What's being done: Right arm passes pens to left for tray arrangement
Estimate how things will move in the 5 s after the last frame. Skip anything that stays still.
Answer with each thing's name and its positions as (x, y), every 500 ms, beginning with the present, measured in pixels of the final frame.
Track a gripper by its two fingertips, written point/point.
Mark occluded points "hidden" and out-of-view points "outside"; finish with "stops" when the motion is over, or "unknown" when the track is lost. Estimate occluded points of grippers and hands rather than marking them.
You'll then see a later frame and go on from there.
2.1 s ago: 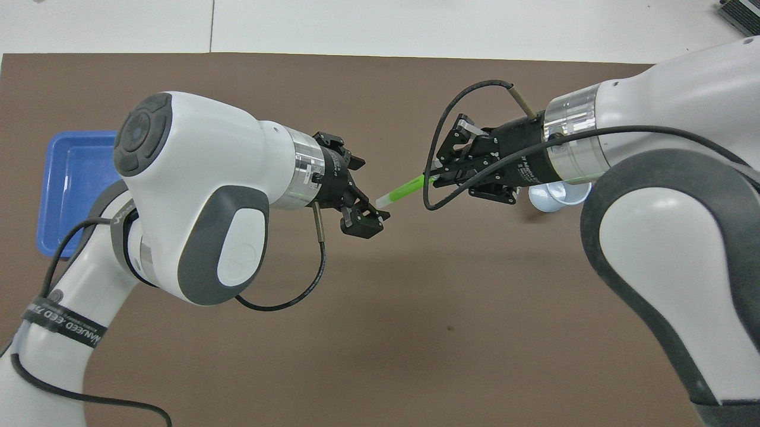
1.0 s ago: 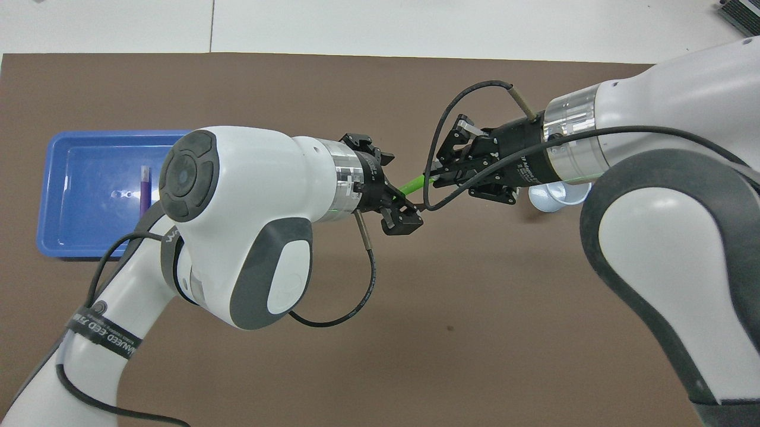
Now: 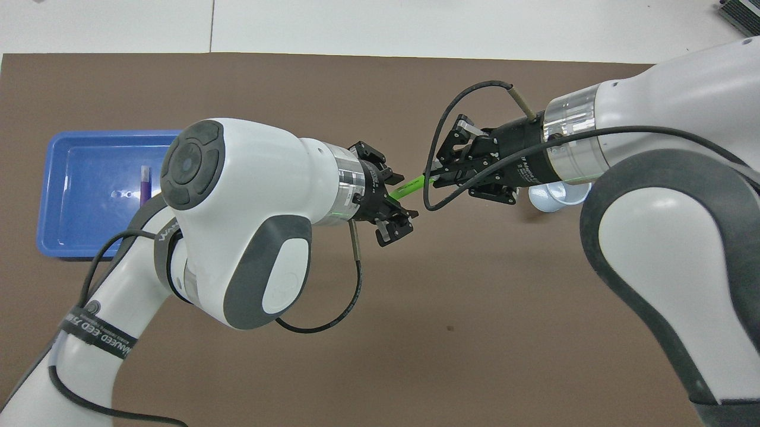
green pen: (407, 189) (408, 190) (410, 189) (414, 197) (338, 195) (254, 199) (143, 214) (90, 207) (82, 191) (78, 193) (96, 192)
robot's left gripper: (398, 179)/(412, 213) (403, 190)/(408, 202) (404, 189)/(407, 199) (407, 194)/(409, 206) (352, 196)/(349, 207) (219, 190)/(212, 198) (150, 208)/(141, 211) (100, 201)/(90, 202) (88, 183)/(79, 183) (91, 191)/(82, 191) (105, 188)/(96, 188)
robot's right gripper: (435, 180)/(428, 172) (436, 180)/(428, 172) (436, 180)/(429, 172) (475, 184)/(441, 156) (591, 158)/(542, 139) (692, 164)/(638, 157) (705, 167)/(647, 163) (693, 184)/(636, 181) stops

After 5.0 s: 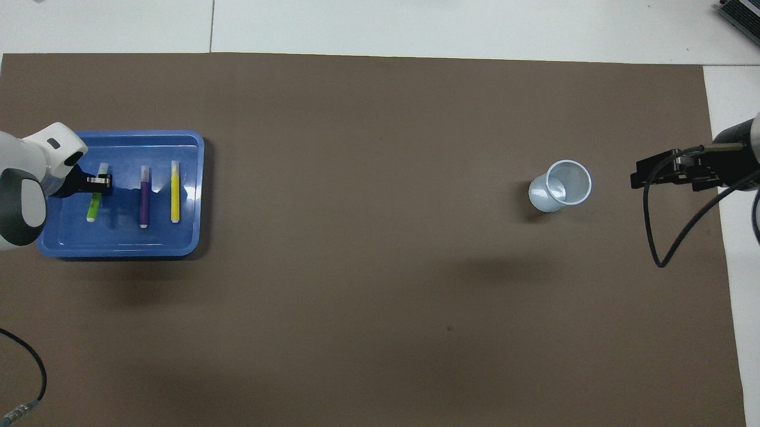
robot's left gripper: (105, 187)/(97, 187) (105, 186)/(97, 186) (111, 183)/(86, 184) (101, 164)/(63, 168) (101, 167)/(54, 174) (70, 187)/(15, 195) (60, 186)/(3, 195) (52, 189)/outside (52, 200)/outside (67, 217)/outside (74, 224)/(3, 225)

